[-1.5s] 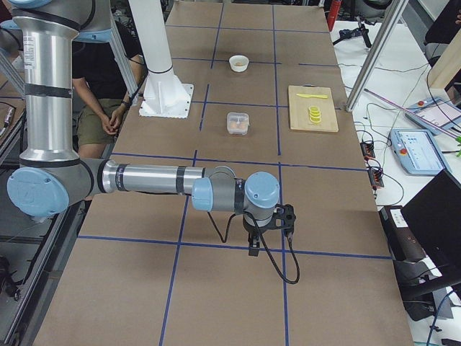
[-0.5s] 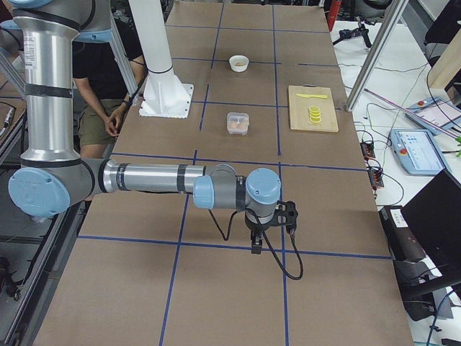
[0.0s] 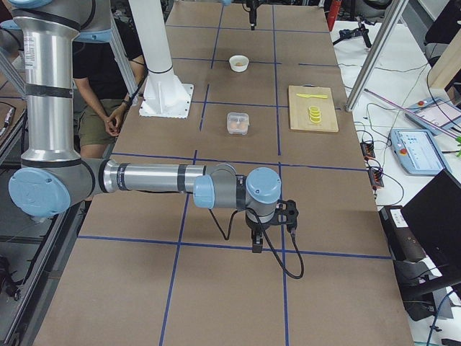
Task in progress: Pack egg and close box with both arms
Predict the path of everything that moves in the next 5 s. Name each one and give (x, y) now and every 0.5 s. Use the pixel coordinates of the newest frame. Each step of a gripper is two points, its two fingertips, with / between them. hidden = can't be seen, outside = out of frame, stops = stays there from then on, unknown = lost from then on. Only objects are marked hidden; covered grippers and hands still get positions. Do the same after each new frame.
brown egg: (238, 64) (238, 64) (238, 64) (238, 64) (238, 64) (238, 64) (239, 64) (240, 64) (241, 63) (241, 60) (247, 61)
robot's left gripper: (254, 28)/(252, 32) (244, 47)/(244, 52) (244, 56)/(243, 62) (240, 60)/(240, 65) (239, 62)/(238, 68) (239, 63)/(238, 69) (237, 64)/(236, 70) (237, 65)/(236, 70) (237, 66)/(236, 69) (238, 61)/(237, 64) (243, 57)/(242, 59)

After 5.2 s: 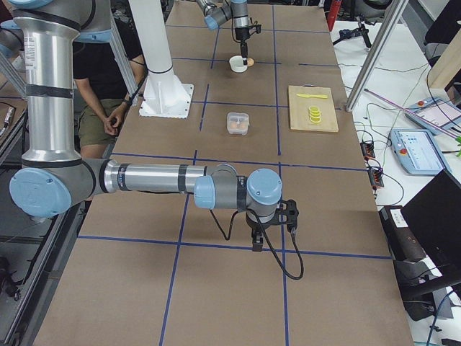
brown egg: (250, 62) (247, 81) (244, 101) (242, 114) (241, 119) (241, 119) hidden hidden hidden (242, 120) (242, 120)
robot's left gripper: (246, 64)/(245, 65) (242, 91)/(240, 91) (240, 110)/(239, 110) (237, 114)/(236, 115) (238, 110)/(236, 111) (246, 92)/(245, 94) (257, 64)/(257, 68) (269, 35)/(268, 41) (274, 21)/(271, 28) (275, 17)/(271, 25) (274, 10)/(270, 18)
robot's right gripper: (257, 219)/(256, 245) (256, 217)/(255, 243) (256, 217)/(255, 243) (255, 217)/(254, 243) (256, 215)/(255, 240) (260, 188)/(259, 212) (259, 159)/(256, 177) (241, 153)/(241, 154) (232, 128)/(232, 128) (234, 101)/(234, 101) (245, 86)/(245, 93)

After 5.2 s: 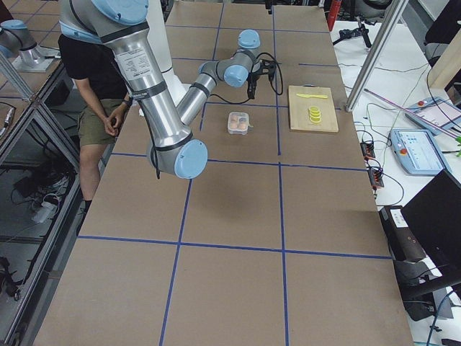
robot's left gripper: (274, 6)/(270, 15) outside/(270, 4) outside outside stops
robot's right gripper: (254, 88)/(252, 99) (267, 121)/(270, 136) (266, 178)/(270, 199) (257, 205)/(259, 230) (250, 224)/(250, 249) (256, 224)/(255, 250) (257, 215)/(256, 241) stops

